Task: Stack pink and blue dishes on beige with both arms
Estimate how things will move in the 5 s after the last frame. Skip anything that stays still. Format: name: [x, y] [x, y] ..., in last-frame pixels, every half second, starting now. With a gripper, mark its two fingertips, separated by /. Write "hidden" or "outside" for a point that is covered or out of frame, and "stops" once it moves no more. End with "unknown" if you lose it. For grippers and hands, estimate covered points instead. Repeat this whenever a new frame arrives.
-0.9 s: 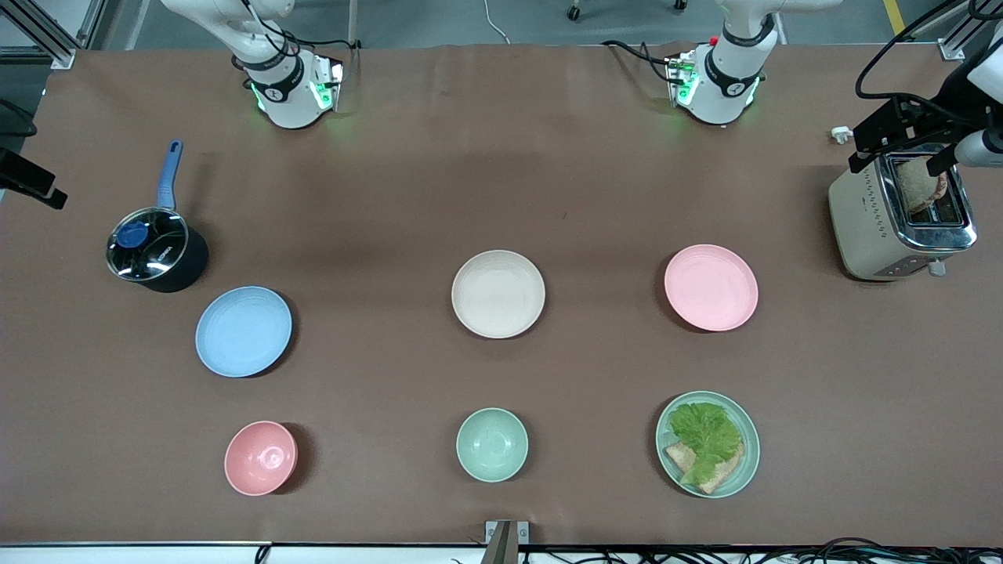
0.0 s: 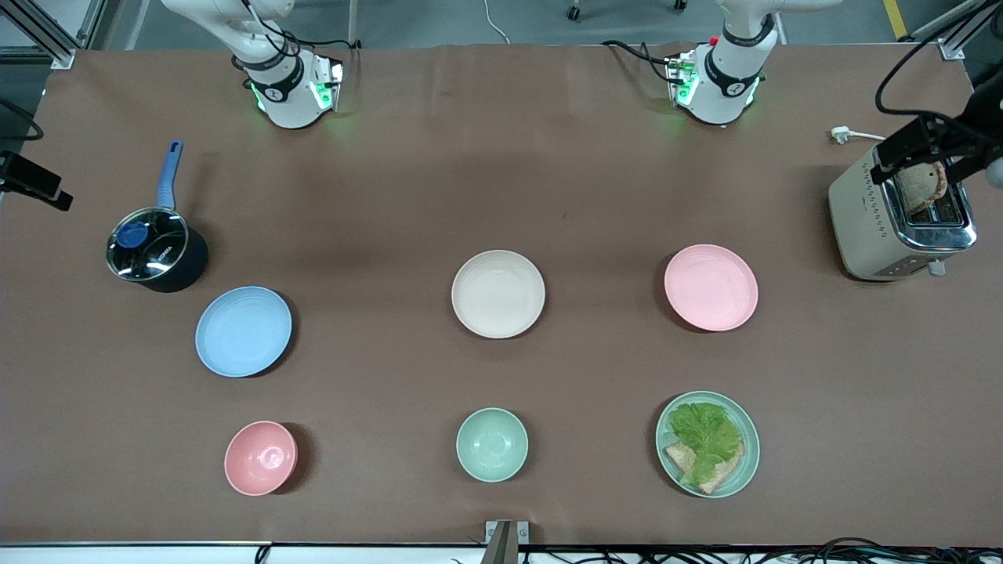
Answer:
pink plate: [712, 287] [712, 287] [712, 287] [712, 287] [712, 287] [713, 297] [645, 294] [552, 285] [506, 287] [498, 292] [498, 293]
blue plate: [244, 331] [244, 331] [244, 331] [244, 331] [244, 331] [231, 327] [243, 329] [267, 333] [331, 313] [397, 293] [449, 287]
robot's left gripper: [875, 178]/[943, 178] [831, 261]/[885, 263] [771, 287]/[810, 292] [743, 292]/[774, 296] [740, 292]/[758, 295] [755, 302]/[756, 302] [691, 293]/[692, 293] [586, 278]/[588, 278] [547, 279]/[549, 278] [528, 285]/[543, 283] [596, 294]/[641, 290]
robot's right gripper: [1, 198]/[68, 205] [57, 279]/[106, 279] [160, 318]/[195, 314] [183, 328]/[212, 323] [206, 326]/[216, 325] [201, 326]/[203, 326] [154, 324]/[156, 324] [197, 325]/[199, 325] [284, 308]/[286, 308] [353, 284]/[356, 284] [398, 276]/[400, 276]

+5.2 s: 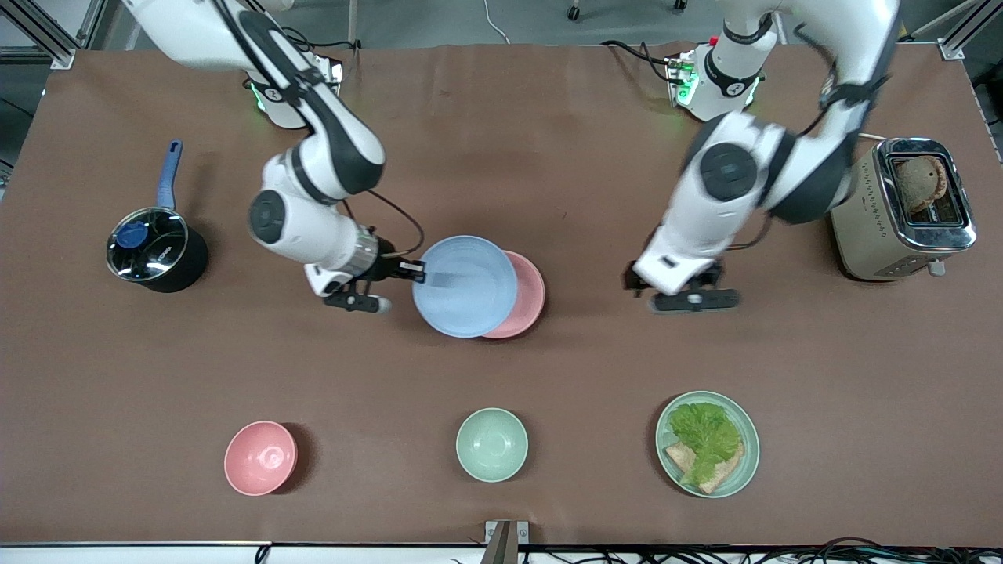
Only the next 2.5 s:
blue plate: [465, 287] [480, 290] [495, 293] stops
robot's left gripper: [637, 293]/[686, 290] [778, 263]/[839, 267] [884, 198]/[957, 203] [925, 174]/outside [925, 167]/[1001, 169] [919, 169]/[994, 171]
robot's right gripper: [421, 277]/[423, 277] [452, 282]/[454, 282] [438, 285]/[460, 287] [300, 319]/[340, 328] [105, 263]/[155, 278] outside/[44, 210]

